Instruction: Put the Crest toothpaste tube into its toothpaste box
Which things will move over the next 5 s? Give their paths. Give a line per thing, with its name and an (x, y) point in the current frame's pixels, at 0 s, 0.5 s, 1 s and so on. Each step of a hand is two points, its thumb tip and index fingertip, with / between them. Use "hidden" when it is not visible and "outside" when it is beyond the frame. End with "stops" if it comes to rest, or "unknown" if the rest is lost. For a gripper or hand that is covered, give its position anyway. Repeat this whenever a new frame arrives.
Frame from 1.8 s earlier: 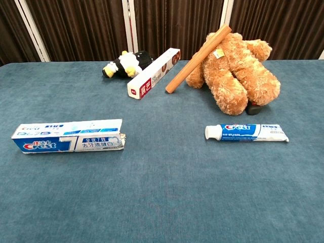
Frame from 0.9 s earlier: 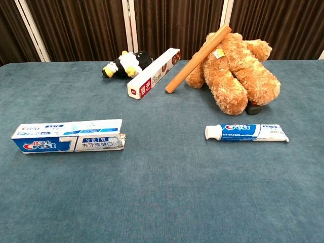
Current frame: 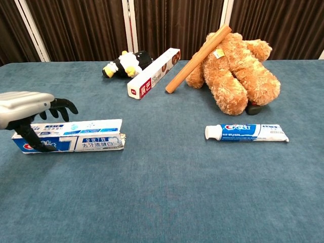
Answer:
Crest toothpaste box: (69, 136) (68, 137) (65, 102) (50, 80) (32, 68) (25, 54) (26, 56) (25, 55) (25, 54) (25, 56) (29, 61)
Crest toothpaste tube: (247, 133) (247, 133) (247, 133) (247, 133) (247, 133) (247, 133) (247, 133) (246, 133) (245, 133) (246, 133) (256, 120)
left robot hand: (55, 149)/(76, 113) (65, 143)/(75, 119) (59, 108)/(70, 84) (40, 88)/(52, 62) (21, 77)/(34, 48) (11, 62)/(25, 33) (13, 64)/(26, 35) (13, 63)/(25, 34) (12, 63)/(25, 34) (13, 65)/(25, 36) (17, 70)/(30, 41)
right robot hand: outside outside outside (323, 114)/(299, 75) (299, 122)/(273, 85) (278, 138)/(250, 106) (279, 138)/(250, 110) (271, 136)/(245, 107) (265, 137)/(243, 107) (267, 142)/(250, 119) (276, 131)/(265, 112)

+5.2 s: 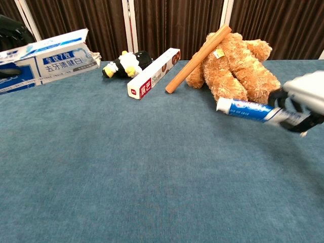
Crest toothpaste box: (31, 64) (85, 68) (139, 60) (176, 42) (191, 33) (209, 30) (217, 26) (228, 30) (244, 26) (253, 24) (273, 24)
Crest toothpaste tube: (262, 113) (298, 51) (320, 7) hidden hidden hidden hidden hidden hidden hidden hidden
left robot hand: (20, 72)/(33, 44) (74, 79)/(83, 51) (126, 72)/(132, 43) (161, 55)/(166, 24) (176, 45)/(180, 14) (194, 41)/(200, 9) (202, 37)/(208, 5) (211, 41)/(218, 7) (225, 36)/(231, 2) (233, 37)/(240, 0) (260, 34)/(266, 0)
right robot hand: (281, 124)/(271, 104) (309, 91)/(298, 71) outside outside outside outside outside outside outside outside outside

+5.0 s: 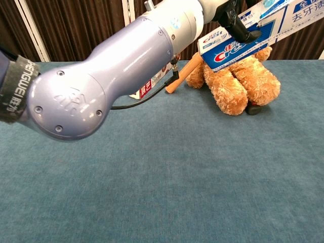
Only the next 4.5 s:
Crest toothpaste box: (273, 24) (270, 21) (274, 23) (266, 12) (240, 8) (182, 4) (148, 2) (152, 15) (134, 57) (108, 101)
left robot hand: (260, 34)/(266, 0) (257, 31)/(262, 0) (260, 32)/(266, 0) (259, 18)/(260, 0) (233, 16)/(232, 0) (194, 13)/(191, 0) outside (146, 14)/(140, 3) (126, 64)/(128, 37) (102, 108)/(116, 82)

